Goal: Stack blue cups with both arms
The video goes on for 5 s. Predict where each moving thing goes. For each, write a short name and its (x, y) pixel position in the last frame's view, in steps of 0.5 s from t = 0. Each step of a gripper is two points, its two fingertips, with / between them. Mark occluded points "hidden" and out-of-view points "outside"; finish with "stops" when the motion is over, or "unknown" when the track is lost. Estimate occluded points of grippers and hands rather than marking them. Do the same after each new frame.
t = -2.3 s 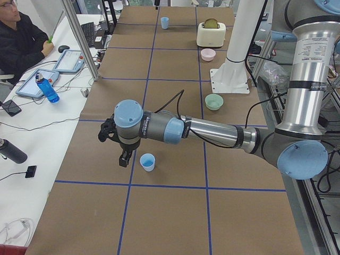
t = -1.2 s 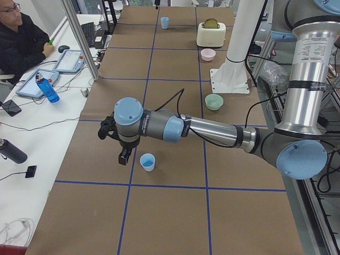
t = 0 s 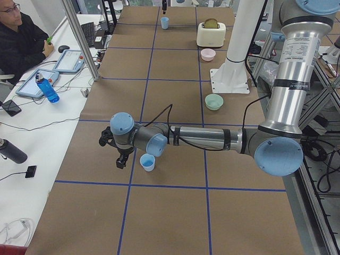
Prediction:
light blue cup: (148, 162) (148, 162) (148, 162) (148, 162) (148, 162) (148, 161) (148, 161) (148, 149) (148, 133) (151, 118) (152, 104)
robot's left gripper: (124, 166)/(132, 150) (126, 172)/(134, 157) (131, 173)/(139, 158) (136, 174)/(144, 159) (139, 175)/(147, 161) (140, 174)/(147, 162) (144, 169)/(146, 166) (143, 158)/(144, 158) (145, 137)/(145, 136) (148, 122)/(148, 121) (149, 108)/(149, 108)

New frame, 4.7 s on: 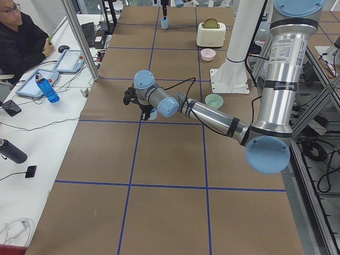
light blue cup: (151, 112) (152, 99) (155, 89) (157, 79) (161, 72) (167, 71) (167, 73) (168, 74) stops
light blue cup: (165, 23) (165, 23) (162, 22) (159, 21) (154, 17) (146, 10) (143, 7) (143, 7) (143, 7) (142, 8) (144, 14)
robot's left gripper: (148, 117)/(148, 117) (149, 104)/(149, 104) (151, 96)/(152, 95) (154, 87)/(154, 86) (165, 78)/(165, 78) (169, 75)/(169, 75) (167, 78)/(167, 77) (167, 79)/(168, 78) (168, 79)/(168, 79) (169, 79)/(169, 74) (163, 78)/(165, 68)
robot's right gripper: (164, 19)/(163, 15) (165, 20)/(164, 16) (164, 20)/(164, 18) (161, 19)/(161, 19) (153, 14)/(153, 14) (146, 6)/(146, 5) (143, 3)/(143, 3) (143, 3)/(143, 3) (143, 3)/(144, 3) (143, 3)/(143, 3) (144, 8)/(144, 8)

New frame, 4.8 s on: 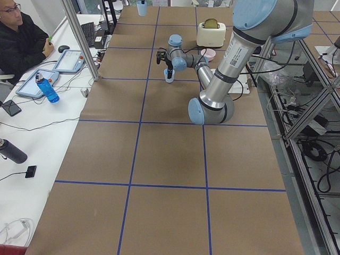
light blue cup: (142, 8) (148, 24) (155, 39) (162, 51) (169, 60) (172, 64) (171, 64) (171, 65) (170, 65) stops
robot's left gripper: (168, 78)/(169, 68) (149, 83)/(153, 71) (131, 99)/(137, 85) (123, 112)/(130, 98) (125, 117)/(131, 102) (126, 119)/(132, 104) stops
robot's right gripper: (143, 5)/(143, 5) (147, 16)/(148, 16) (155, 33)/(155, 33) (164, 49)/(164, 48) (171, 57)/(171, 57) (174, 61)/(174, 61) (174, 61)/(174, 61) (172, 60)/(172, 60) (170, 60)/(170, 60) stops

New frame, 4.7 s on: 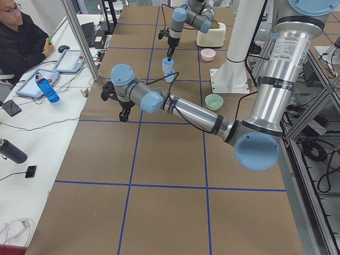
light blue cup: (168, 65) (168, 66) (168, 66) (168, 66) (169, 70) (169, 73) stops
robot's left gripper: (126, 120)/(133, 105) (126, 120)/(133, 105) (126, 120)/(133, 105) (126, 120)/(133, 105) (127, 120)/(133, 105) (127, 120)/(133, 105) (126, 120)/(133, 105) (119, 129)/(128, 114) (116, 142)/(125, 126) (118, 150)/(129, 134) (118, 152)/(128, 135)
robot's right gripper: (169, 61)/(169, 61) (168, 61)/(169, 61) (168, 61)/(169, 61) (168, 61)/(169, 61) (168, 63)/(170, 58) (163, 57)/(165, 51) (151, 33)/(152, 28) (148, 13)/(148, 8) outside outside (150, 0)/outside

